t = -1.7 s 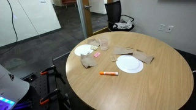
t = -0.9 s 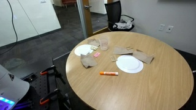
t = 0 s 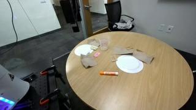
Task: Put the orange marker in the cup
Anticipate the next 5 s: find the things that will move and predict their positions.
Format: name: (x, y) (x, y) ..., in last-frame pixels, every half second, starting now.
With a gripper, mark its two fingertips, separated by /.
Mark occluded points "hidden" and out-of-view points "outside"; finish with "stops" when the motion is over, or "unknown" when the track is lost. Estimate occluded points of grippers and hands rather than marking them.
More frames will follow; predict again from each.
orange marker: (109, 74) (109, 74) (109, 74) (109, 74) (109, 74) (109, 74) (109, 74) (109, 74) (109, 73) (109, 69) (109, 61)
gripper: (78, 31)/(80, 21) (86, 46)/(88, 35) (95, 54)/(96, 43) (102, 61)/(102, 50) (105, 67)/(105, 56) (107, 72)/(106, 61) (109, 76)/(108, 66) (110, 76)/(109, 67) (111, 76)/(110, 70) (112, 75)/(111, 73) (113, 69)/(112, 67)

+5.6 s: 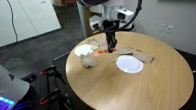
orange marker: (108, 51) (108, 39) (107, 32) (107, 30) (109, 30) (108, 28) (107, 26) (106, 23) (105, 21) hidden hidden
gripper: (111, 53)/(110, 51) (111, 40)/(109, 39) (111, 32)/(110, 32) (110, 31)/(108, 30) (112, 31)/(111, 30) (112, 28)/(109, 28) (109, 24)/(107, 23) (108, 21)/(105, 21) (105, 19)/(103, 19) (102, 18)/(100, 18) (102, 19)/(99, 19)

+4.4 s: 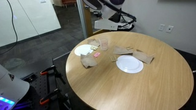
orange marker: hidden hidden hidden (104, 21) (104, 25) hidden hidden hidden hidden hidden (104, 43)
gripper: (103, 18)/(100, 18) (101, 19)/(99, 19) (103, 18)/(101, 18) (103, 20)/(101, 21) (103, 25)/(101, 26) (102, 29)/(100, 30) (102, 32)/(100, 33) (103, 34)/(100, 34) (104, 34)/(99, 35) (106, 33)/(97, 34) (106, 21)/(96, 24)

